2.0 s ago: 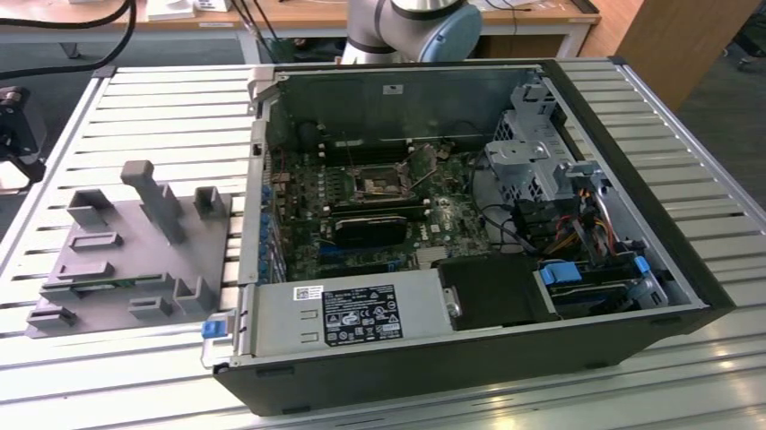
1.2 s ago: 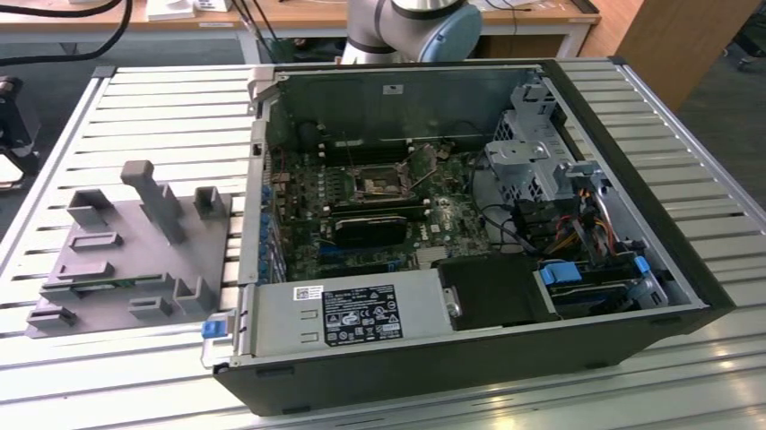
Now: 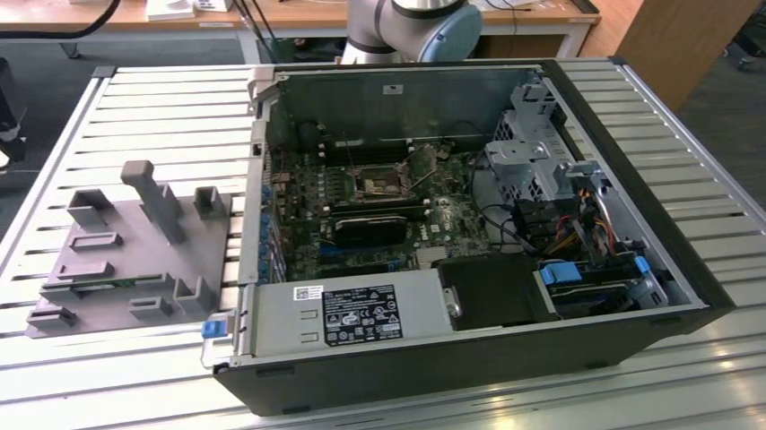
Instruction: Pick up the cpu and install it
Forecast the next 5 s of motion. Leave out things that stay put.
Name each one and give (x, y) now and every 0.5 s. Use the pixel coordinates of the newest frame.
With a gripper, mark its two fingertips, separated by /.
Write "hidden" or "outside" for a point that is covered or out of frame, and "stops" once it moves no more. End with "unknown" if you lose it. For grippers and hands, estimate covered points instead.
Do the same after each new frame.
square silver CPU: (0, 159) (0, 153) hidden hidden hidden hidden (3, 136) (7, 135) (22, 134) (34, 133) (46, 133)
gripper: (39, 179)/outside (34, 174)/outside (29, 168)/outside (24, 163)/outside (24, 160)/outside (34, 159)/outside (46, 158)/outside (58, 157)/(8, 162) (73, 156)/(24, 160) (83, 155)/(35, 160) (94, 154)/(46, 159)

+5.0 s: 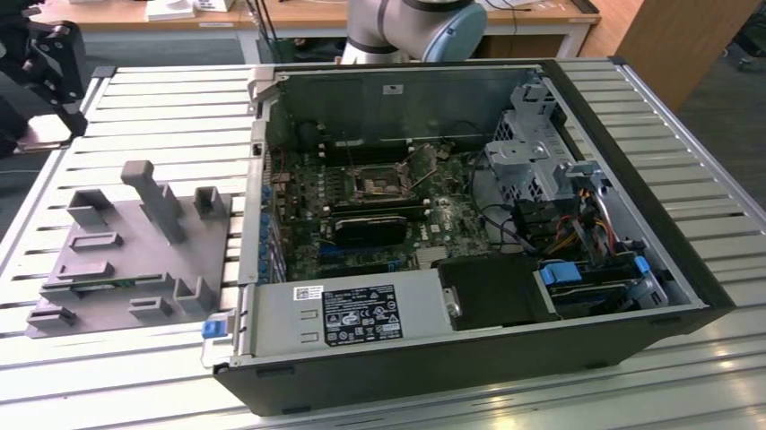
square silver CPU: (46, 133) (56, 132) (68, 131) (80, 130) (89, 129) (99, 129) (108, 128) (117, 127) (127, 127) (137, 126) (146, 126)
gripper: (94, 154)/(46, 159) (104, 154)/(56, 158) (115, 153)/(68, 157) (124, 152)/(76, 156) (132, 151)/(85, 155) (140, 150)/(93, 154) (149, 149)/(102, 153) (159, 148)/(112, 152) (168, 148)/(122, 152) (177, 147)/(131, 151) (186, 146)/(140, 150)

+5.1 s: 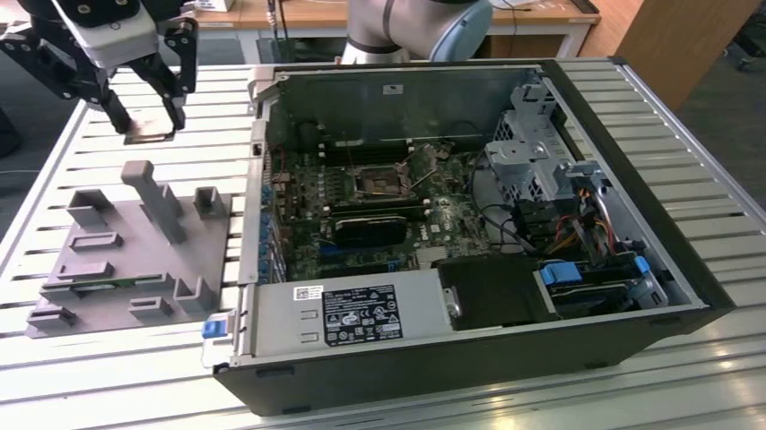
square silver CPU: (148, 125) (158, 125) (167, 124) (176, 123) (184, 122) (193, 121) (202, 119) (212, 118) (223, 116) (233, 114) (244, 113)
gripper: (188, 146)/(142, 150) (197, 145)/(151, 149) (205, 144)/(160, 148) (213, 143)/(168, 147) (220, 142)/(176, 146) (228, 141)/(184, 145) (236, 139)/(192, 143) (245, 137)/(202, 141) (255, 135)/(212, 139) (264, 134)/(222, 137) (274, 132)/(232, 135)

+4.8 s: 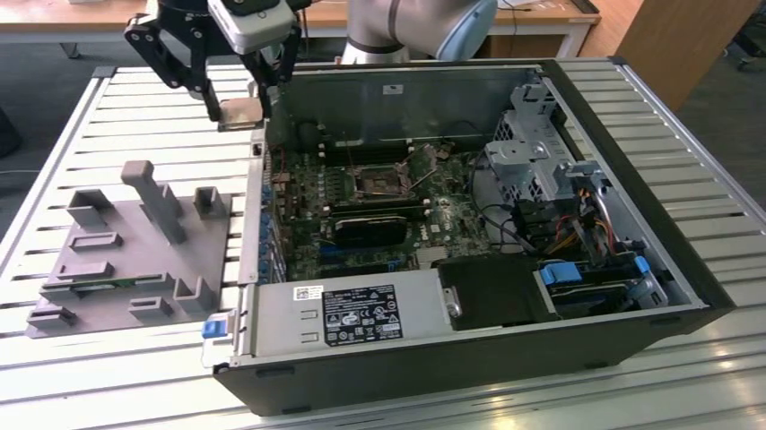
square silver CPU: (239, 113) (252, 112) (265, 110) (278, 109) (292, 107) (305, 105) (320, 104) (334, 102) (348, 101) (363, 100) (378, 99)
gripper: (270, 133)/(227, 136) (282, 131)/(240, 134) (293, 129)/(251, 132) (303, 127)/(262, 130) (316, 124)/(276, 128) (329, 122)/(289, 125) (341, 119)/(302, 122) (354, 117)/(315, 120) (368, 116)/(330, 119) (381, 115)/(343, 118) (395, 114)/(358, 117)

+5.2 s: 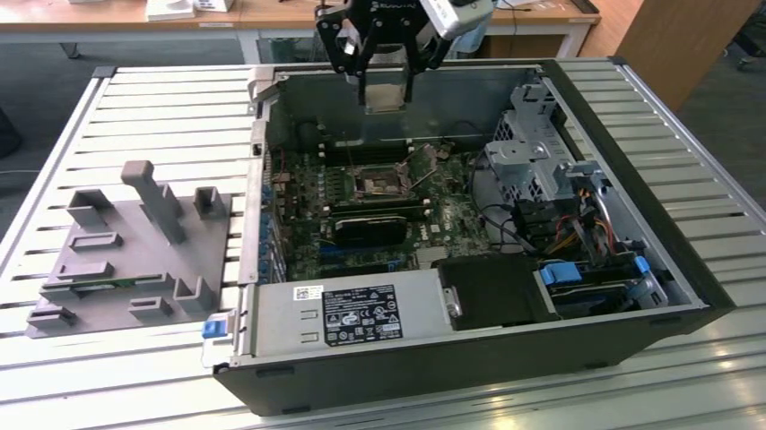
gripper: (400, 114)/(363, 117) (410, 114)/(373, 116) (411, 113)/(375, 116) (412, 114)/(375, 116) (413, 116)/(376, 115) (414, 117)/(377, 115) stops

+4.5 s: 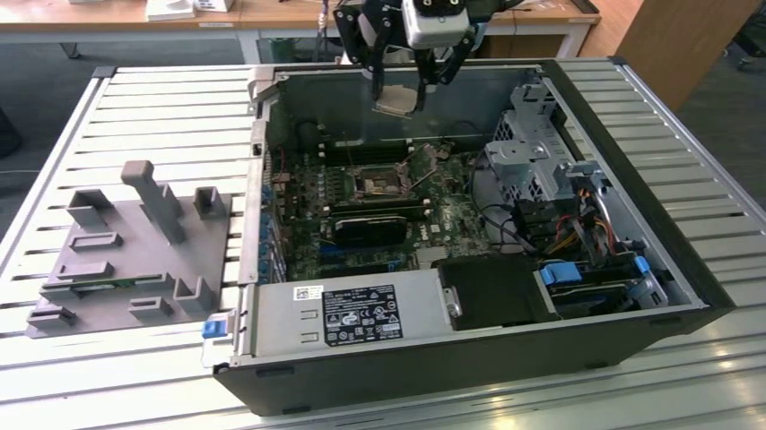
gripper: (416, 122)/(380, 113) (416, 123)/(381, 113) (416, 125)/(382, 113) (416, 127)/(384, 113) (416, 129)/(385, 113) (416, 131)/(387, 114) (415, 133)/(389, 114) (415, 135)/(391, 115) stops

